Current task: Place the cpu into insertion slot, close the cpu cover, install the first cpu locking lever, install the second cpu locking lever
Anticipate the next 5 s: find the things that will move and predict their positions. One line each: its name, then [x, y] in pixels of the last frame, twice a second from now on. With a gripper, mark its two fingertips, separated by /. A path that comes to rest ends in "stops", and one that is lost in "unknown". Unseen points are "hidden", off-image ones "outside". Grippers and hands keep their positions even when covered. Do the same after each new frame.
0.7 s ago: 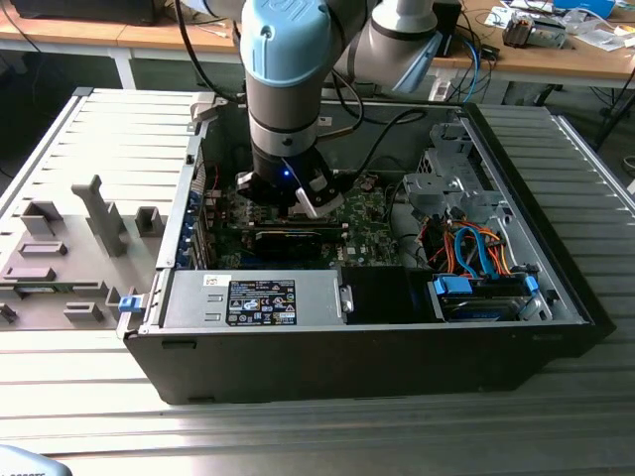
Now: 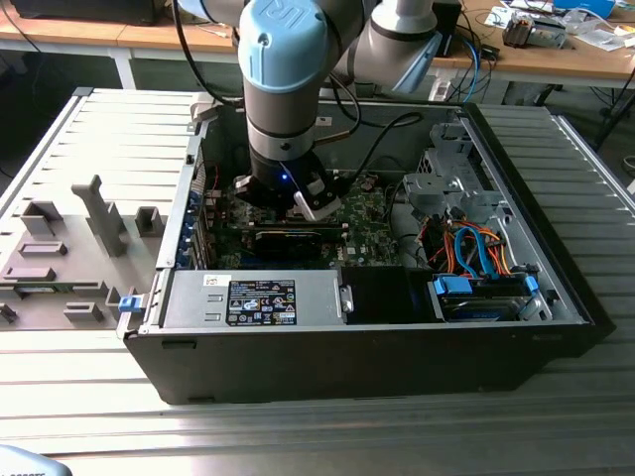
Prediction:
gripper: [283, 219]/[282, 219] [281, 219]/[281, 219] [279, 222]/[279, 222] [278, 223]/[278, 223] [278, 221]/[277, 222] [277, 221]/[277, 221] [277, 221]/[277, 221] [278, 221]/[278, 221] [283, 217]/[283, 217] [294, 215]/[294, 215] [300, 214]/[300, 214]

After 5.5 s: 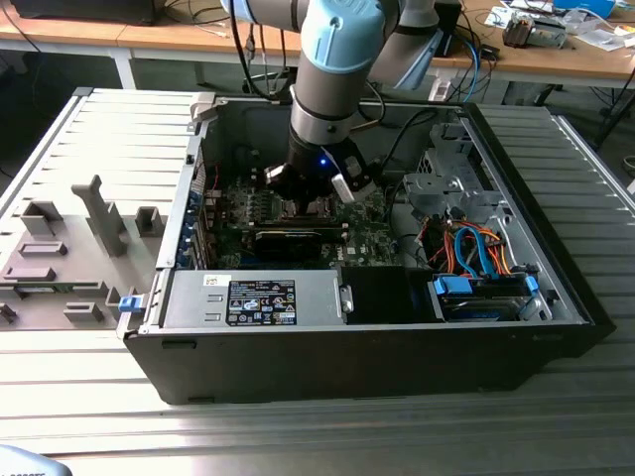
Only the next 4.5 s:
gripper: [302, 212]/[302, 212] [303, 209]/[303, 209] [304, 207]/[304, 207] [305, 204]/[304, 204] [305, 201]/[305, 201] [305, 199]/[305, 199] [305, 199]/[305, 199] [305, 198]/[305, 198] [305, 196]/[305, 196] [306, 193]/[305, 193]

